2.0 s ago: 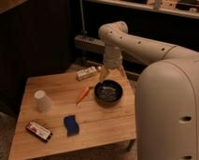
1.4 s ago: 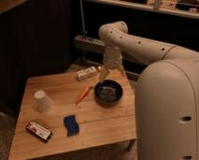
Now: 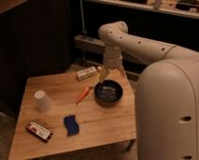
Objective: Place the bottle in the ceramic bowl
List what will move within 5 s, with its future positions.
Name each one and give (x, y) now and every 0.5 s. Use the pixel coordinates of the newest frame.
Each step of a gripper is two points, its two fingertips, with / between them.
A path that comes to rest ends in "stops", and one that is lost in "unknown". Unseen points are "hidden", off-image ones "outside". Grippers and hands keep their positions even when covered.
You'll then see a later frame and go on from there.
robot's right gripper: (102, 82)/(121, 76) (102, 81)/(121, 75) (99, 67)/(116, 60) (98, 65)/(115, 57) (99, 66)/(115, 57) (103, 70)/(114, 59) (105, 72)/(111, 57) (104, 73)/(110, 58) (102, 73)/(103, 56) (93, 73)/(91, 56) (91, 74)/(87, 57)

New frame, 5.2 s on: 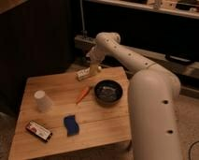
robot's right gripper: (90, 74)/(86, 57) (87, 75)/(84, 60) (87, 77)/(83, 63) (86, 79)/(82, 66) (86, 79)/(82, 66) (86, 80)/(82, 66) (86, 80)/(82, 66) (85, 81)/(80, 67) (85, 81)/(80, 68) (85, 83)/(79, 70) (87, 85)/(81, 73)

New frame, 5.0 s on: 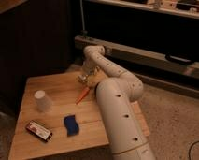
small white labeled bottle: (89, 75) (89, 74) (89, 74) (89, 75) (89, 75) (90, 76) (90, 76) (92, 75) (94, 73) (96, 73) (98, 75)
robot's right gripper: (87, 85)/(81, 73) (89, 85)/(83, 72) (88, 83)/(82, 69) (87, 83)/(80, 70) (86, 82)/(80, 72) (84, 80)/(81, 75) (84, 81)/(82, 77) (84, 79)/(83, 79) (86, 75)/(85, 74) (87, 76)/(87, 75) (89, 77)/(88, 76)

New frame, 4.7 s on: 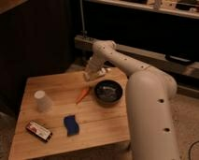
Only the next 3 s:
small white labeled bottle: (96, 74) (99, 76) (103, 82) (105, 87) (108, 90) stops
robot's right gripper: (88, 76)/(87, 75) (90, 78)/(90, 77) (94, 84)/(93, 83) (95, 88)/(95, 87) (99, 90)/(98, 89) (100, 93)/(98, 86) (100, 96)/(97, 84)

